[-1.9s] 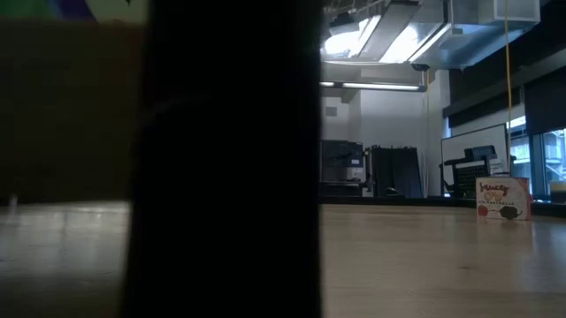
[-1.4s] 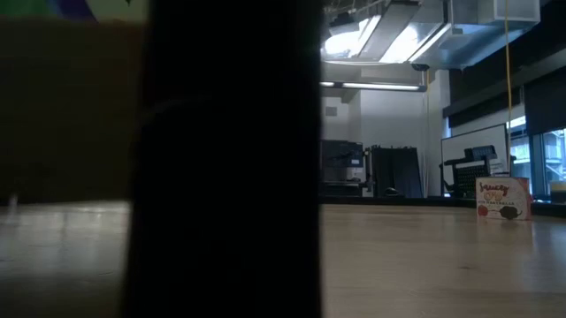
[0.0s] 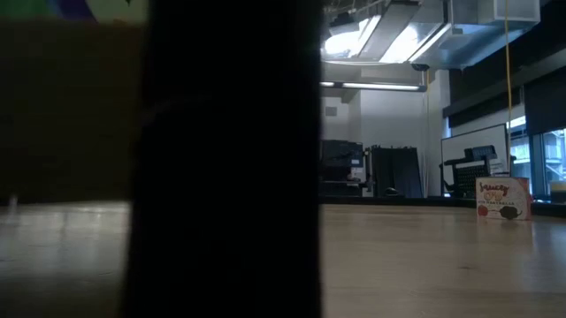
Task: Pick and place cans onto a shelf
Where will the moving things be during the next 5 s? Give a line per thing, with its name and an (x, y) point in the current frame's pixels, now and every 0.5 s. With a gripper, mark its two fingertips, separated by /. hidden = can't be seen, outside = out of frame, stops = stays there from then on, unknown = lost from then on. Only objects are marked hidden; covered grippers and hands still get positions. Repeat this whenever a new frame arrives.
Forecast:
wooden shelf with black frame: (162, 141) (162, 141) (162, 141) (162, 141) (162, 141) (162, 141) (162, 141) (174, 141) (200, 140) (201, 139) (211, 138)

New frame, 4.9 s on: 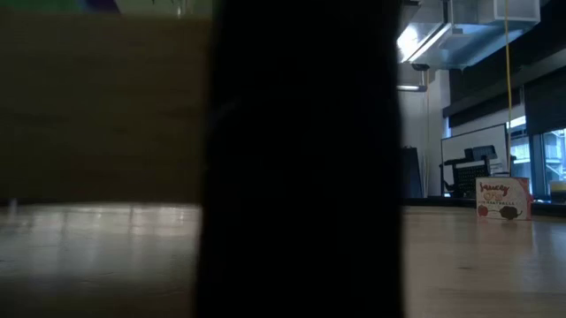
wooden shelf with black frame: (210, 138) (221, 137) (242, 136) stops
black robot gripper: outside outside outside outside outside (436, 89)/(446, 90) (476, 125)/(483, 125) (483, 147)/(491, 147) (489, 167)/(497, 167) (491, 175)/(499, 174) (492, 183)/(499, 181)

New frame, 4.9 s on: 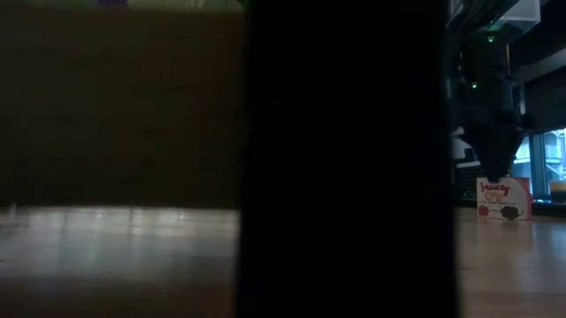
saucy meatballs box: (504, 199) (503, 199) (466, 178) hidden hidden hidden hidden hidden (179, 195) stops
black robot gripper: (493, 182)/(500, 180) (490, 186)/(496, 184) (454, 166)/(460, 165) outside outside outside outside outside outside outside outside

